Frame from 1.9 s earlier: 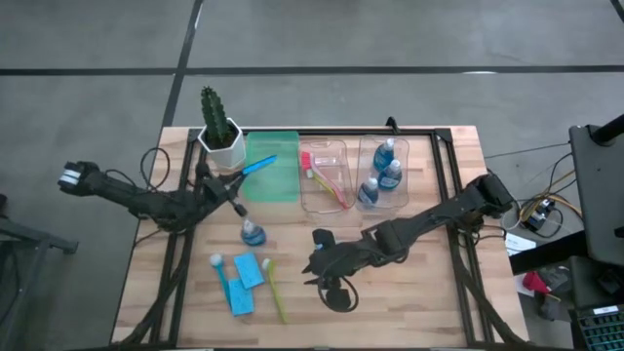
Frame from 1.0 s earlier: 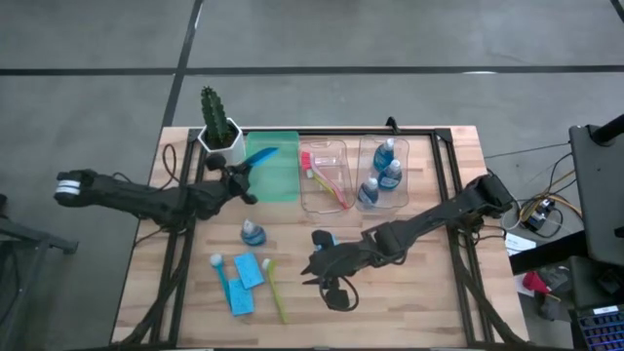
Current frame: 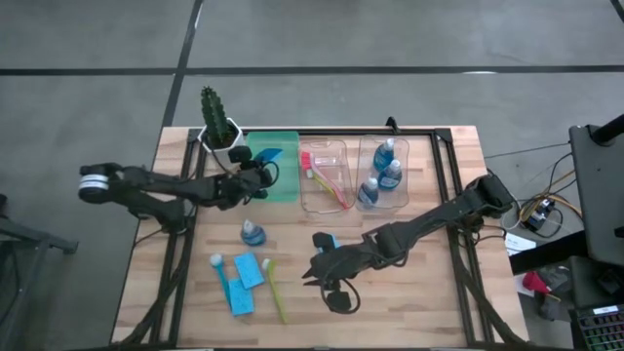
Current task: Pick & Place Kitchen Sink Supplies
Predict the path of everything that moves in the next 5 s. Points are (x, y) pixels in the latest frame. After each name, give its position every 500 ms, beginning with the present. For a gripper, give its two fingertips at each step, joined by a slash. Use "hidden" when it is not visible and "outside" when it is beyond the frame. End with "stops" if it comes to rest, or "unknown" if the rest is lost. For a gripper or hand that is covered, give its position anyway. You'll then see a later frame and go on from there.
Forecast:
blue sponge with dark scouring side: (267, 158) (269, 163) (271, 167) (273, 172) (273, 175) stops
robot's left gripper: (262, 157)/(263, 158) (265, 159)/(266, 160) (270, 159)/(271, 162) (270, 165)/(271, 169) (270, 161)/(272, 171) (268, 159)/(271, 170) (272, 166)/(276, 177) (279, 200)/(277, 212) (279, 222)/(272, 235) stops
robot's right gripper: (305, 285)/(303, 279) (304, 285)/(303, 279) (304, 285)/(303, 279) (305, 285)/(304, 280) (306, 287)/(305, 281) (308, 286)/(307, 282) (316, 285)/(316, 281) (324, 277)/(324, 274) (336, 273)/(335, 265) (341, 267)/(340, 258) (339, 267)/(338, 259)

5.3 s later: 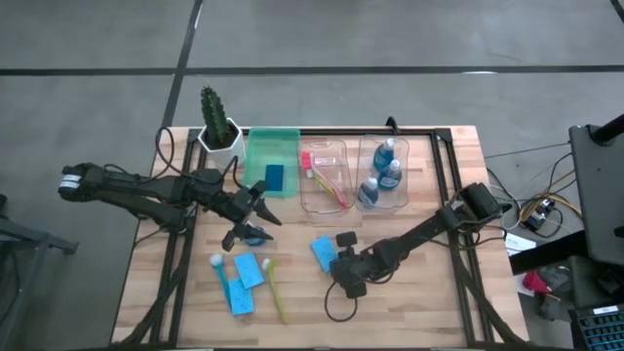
blue sponge: (326, 253) (317, 260) (303, 275) (297, 273) (291, 270) (289, 269) (288, 264) (287, 259) (288, 253) (287, 224) (273, 175)
robot's left gripper: (279, 222)/(272, 235) (279, 224)/(273, 237) (278, 237)/(271, 250) (280, 239)/(273, 253) (283, 240)/(276, 254) (283, 243)/(275, 256) (282, 244)/(275, 258) (281, 245)/(277, 253) (280, 248)/(279, 249) (280, 218)/(280, 220) (251, 164)/(252, 165)
robot's right gripper: (335, 265)/(335, 262) (327, 269)/(327, 269) (317, 288)/(317, 288) (313, 285)/(313, 285) (308, 281)/(308, 281) (306, 279)/(306, 279) (305, 275)/(305, 275) (302, 268)/(302, 268) (303, 270)/(303, 268) (315, 267)/(314, 254) (318, 260)/(318, 248)

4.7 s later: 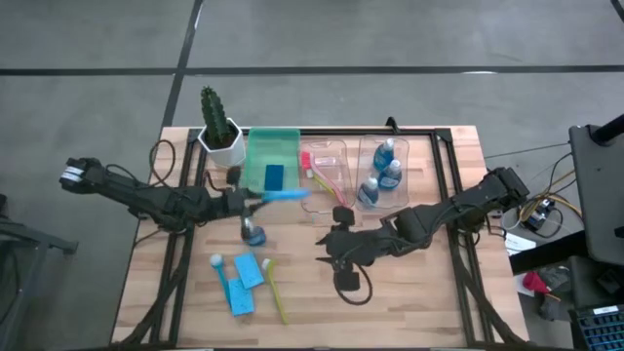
blue sponge: (286, 195) (262, 158) (264, 148) (270, 151) (268, 152) (271, 156) (274, 161) (277, 166) stops
robot's left gripper: (273, 194)/(273, 196) (249, 161)/(251, 162) (256, 153)/(257, 154) (260, 156)/(261, 157) (259, 158)/(260, 159) (261, 159)/(264, 162) (260, 153)/(266, 158) (267, 180)/(269, 187) (258, 221)/(255, 230) (247, 258)/(242, 268) (247, 280)/(243, 290)

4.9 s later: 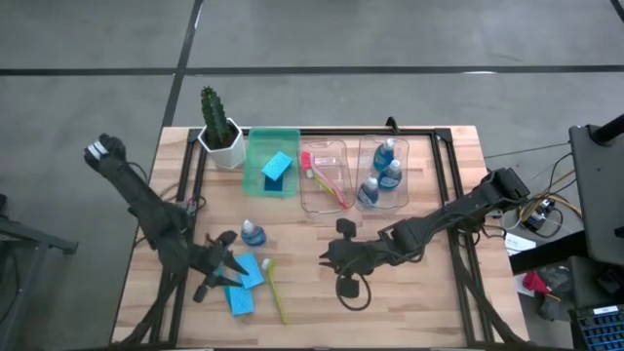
blue sponge: (249, 270) (249, 270) (249, 270) (250, 269) (251, 268) (257, 267) (250, 220) (255, 173) (262, 162) (267, 170) (268, 172)
robot's left gripper: (246, 275)/(242, 285) (250, 286)/(246, 296) (250, 285)/(247, 294) (251, 281)/(248, 290) (250, 285)/(250, 285) (256, 293)/(256, 293) (256, 237)/(256, 237) (266, 184)/(266, 184) (271, 164)/(271, 164) (279, 176)/(279, 176) (280, 177)/(281, 178)

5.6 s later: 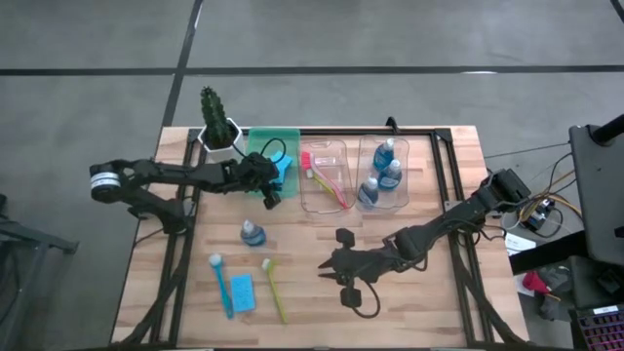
blue sponge: (242, 292) (242, 292) (242, 292) (242, 292) (242, 292) (243, 292) (244, 292) (246, 293) (250, 285) (253, 255) (245, 215)
robot's left gripper: (278, 176)/(281, 182) (272, 175)/(275, 184) (264, 214)/(262, 225) (252, 257)/(249, 269) (254, 287)/(251, 298) (248, 300)/(247, 311) (248, 302)/(247, 313) (250, 309)/(250, 311) (249, 313)/(249, 313) (256, 282)/(256, 282) (245, 233)/(245, 233)

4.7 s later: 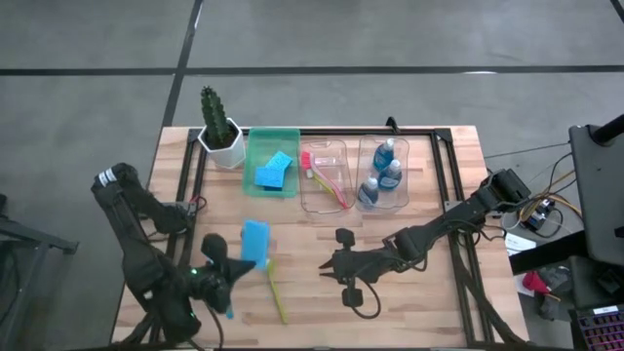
blue sponge: (254, 244) (238, 196) (242, 162) (273, 160) (275, 157) (275, 152) (276, 157) (279, 158) stops
robot's left gripper: (253, 262)/(253, 262) (242, 212)/(242, 212) (248, 177)/(248, 177) (276, 175)/(276, 175) (279, 168)/(279, 168) (279, 157)/(279, 157) (283, 164)/(283, 164) (282, 158)/(284, 161) (280, 162)/(282, 168) (280, 211)/(278, 219) (274, 270)/(269, 278)

